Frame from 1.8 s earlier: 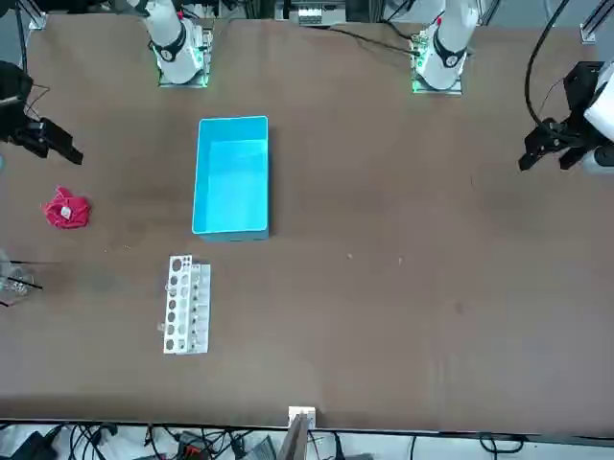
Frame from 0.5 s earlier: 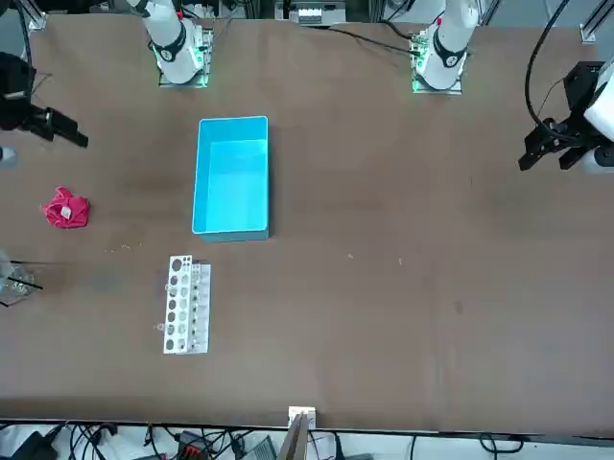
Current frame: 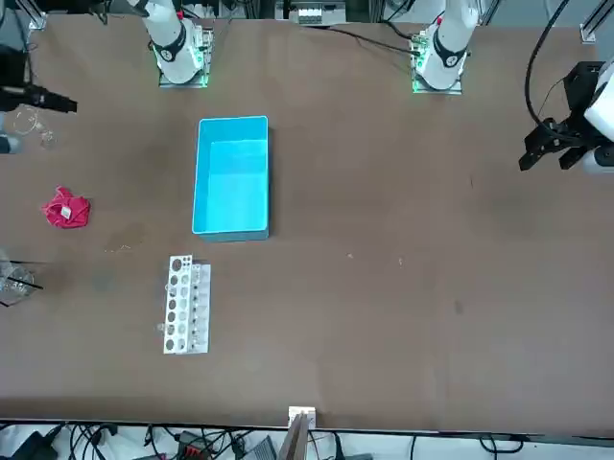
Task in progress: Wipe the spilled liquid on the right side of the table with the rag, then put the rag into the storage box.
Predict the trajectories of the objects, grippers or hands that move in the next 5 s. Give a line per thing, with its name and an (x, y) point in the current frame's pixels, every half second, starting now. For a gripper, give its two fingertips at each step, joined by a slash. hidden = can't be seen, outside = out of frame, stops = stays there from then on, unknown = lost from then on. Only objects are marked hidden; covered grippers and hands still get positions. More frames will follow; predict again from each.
pink rag: (66, 209) (66, 209) (66, 209) (66, 209) (66, 209) (66, 209) (67, 209) (67, 209) (68, 209) (70, 211) (85, 224)
left gripper: (76, 108)/(63, 110) (46, 148)/(31, 156) (34, 162)/(35, 181) (29, 175)/(39, 203) (38, 187)/(46, 215) (47, 195)/(53, 220) (54, 197)/(59, 217) (56, 200)/(59, 211) (56, 205)/(57, 211) (60, 212)/(61, 217) (87, 240)/(87, 244)

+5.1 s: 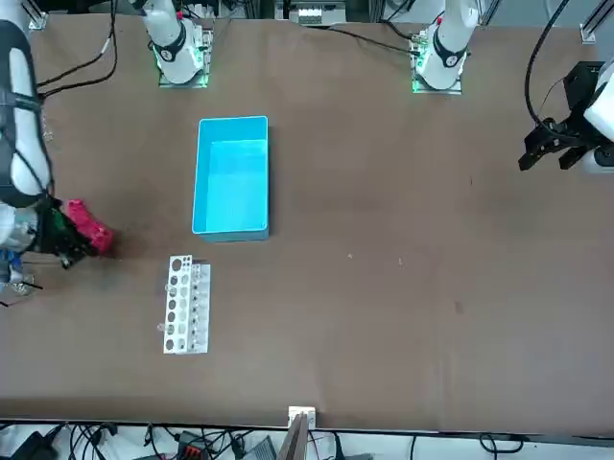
pink rag: (89, 228) (117, 240) (135, 231) (159, 220) (172, 213) (170, 211) (153, 210) (119, 213) (79, 207) (58, 207) (68, 209)
left gripper: (95, 248)/(95, 253) (131, 248)/(130, 253) (161, 218)/(160, 222) (184, 196)/(184, 201) (191, 177)/(191, 182) (173, 183)/(173, 188) (115, 196)/(115, 201) (64, 196)/(64, 201) (19, 185)/(19, 190) outside (73, 210)/(73, 215)

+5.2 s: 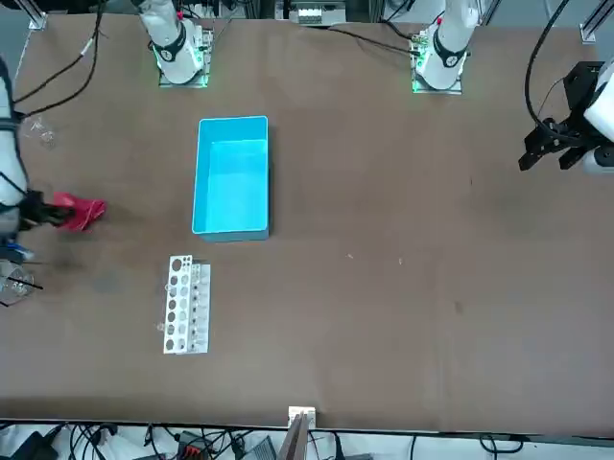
pink rag: (78, 211) (100, 217) (134, 228) (155, 235) (165, 232) (167, 208) (148, 170) (164, 131) (184, 135) (201, 154) (218, 179)
left gripper: (73, 210)/(73, 215) (114, 224)/(113, 229) (155, 240)/(154, 244) (171, 234)/(170, 239) (176, 213)/(176, 218) (151, 180)/(150, 184) (123, 130)/(121, 135) (138, 80)/(135, 84) (160, 80)/(157, 84) (174, 96)/(171, 100) (169, 111)/(163, 115)

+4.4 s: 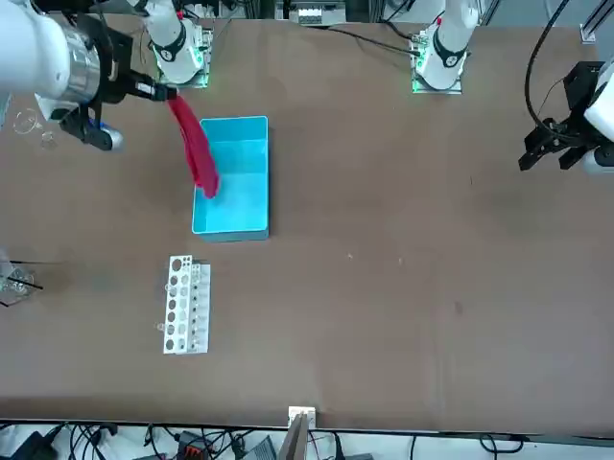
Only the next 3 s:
pink rag: (197, 148) (213, 172) (230, 197) stops
left gripper: (176, 92)/(173, 96) (170, 107)/(165, 111) (165, 122)/(157, 126) (121, 150)/(117, 155) (91, 178)/(74, 177) (88, 172)/(50, 177) (108, 157)/(71, 160)

